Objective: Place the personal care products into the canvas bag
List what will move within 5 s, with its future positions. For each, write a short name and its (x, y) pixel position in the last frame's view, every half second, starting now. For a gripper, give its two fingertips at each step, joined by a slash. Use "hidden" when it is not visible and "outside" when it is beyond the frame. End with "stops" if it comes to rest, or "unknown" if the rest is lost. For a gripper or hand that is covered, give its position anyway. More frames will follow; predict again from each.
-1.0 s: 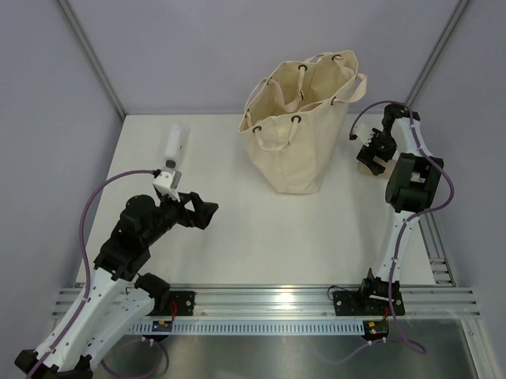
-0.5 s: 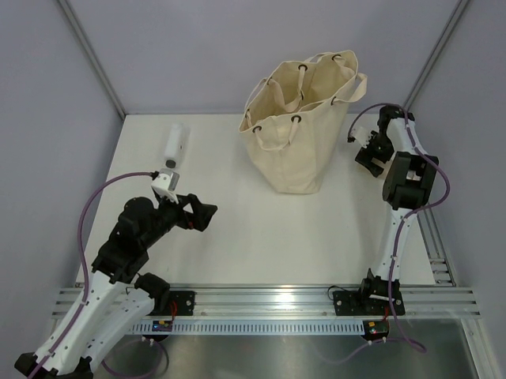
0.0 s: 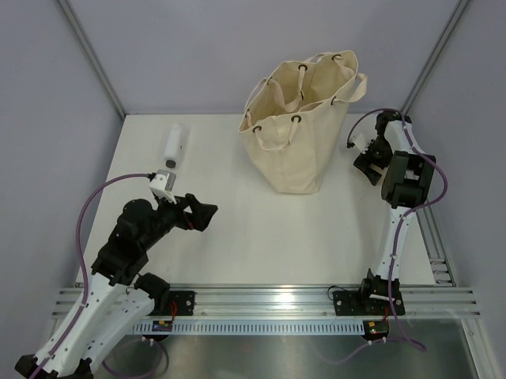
beige pump bottle: (384, 169) (389, 166) (389, 133) (359, 81) (314, 47) hidden hidden hidden hidden hidden hidden
white bottle with black cap: (175, 145) (175, 145) (175, 145) (175, 145) (175, 145) (175, 145) (175, 145) (175, 145) (175, 145) (175, 145) (183, 151)
robot's left gripper: (192, 200)/(216, 206) (190, 203)/(213, 208) (189, 206)/(211, 210) (189, 204)/(213, 207) (190, 202)/(215, 203) (183, 195)/(208, 191) (162, 172)/(189, 165) (161, 165)/(186, 160) (160, 149)/(184, 146) (163, 146)/(184, 143) (177, 154)/(187, 151)
robot's right gripper: (373, 185)/(384, 169) (371, 174)/(387, 168) (372, 153)/(388, 152) (342, 81)/(359, 68) (276, 68)/(293, 54) (293, 120)/(311, 107) (296, 123)/(315, 110) (297, 102)/(316, 86) (314, 128)/(327, 113) (329, 178)/(340, 162) (343, 183)/(356, 167)

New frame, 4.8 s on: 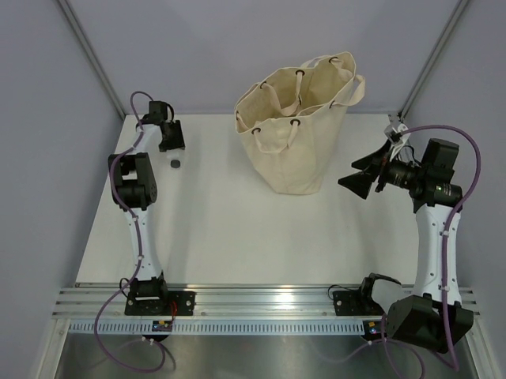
white bottle with black cap: (176, 145) (194, 161) (211, 135) (249, 83) (284, 95) hidden hidden hidden hidden hidden hidden
robot's left gripper: (173, 151)/(183, 148) (197, 170)/(204, 163) (221, 141)/(228, 139) (254, 73)/(263, 77) (282, 109)/(292, 114) (273, 90)/(296, 104) (201, 152)/(228, 167) (184, 198)/(211, 208) (181, 202)/(207, 212) stops
robot's right gripper: (339, 180)/(352, 164) (348, 191)/(364, 178) (353, 190)/(371, 180) (354, 190)/(373, 180) (356, 189)/(375, 179) (358, 189)/(377, 180) (373, 185)/(400, 182) (390, 182)/(421, 190) (394, 184)/(423, 195) stops

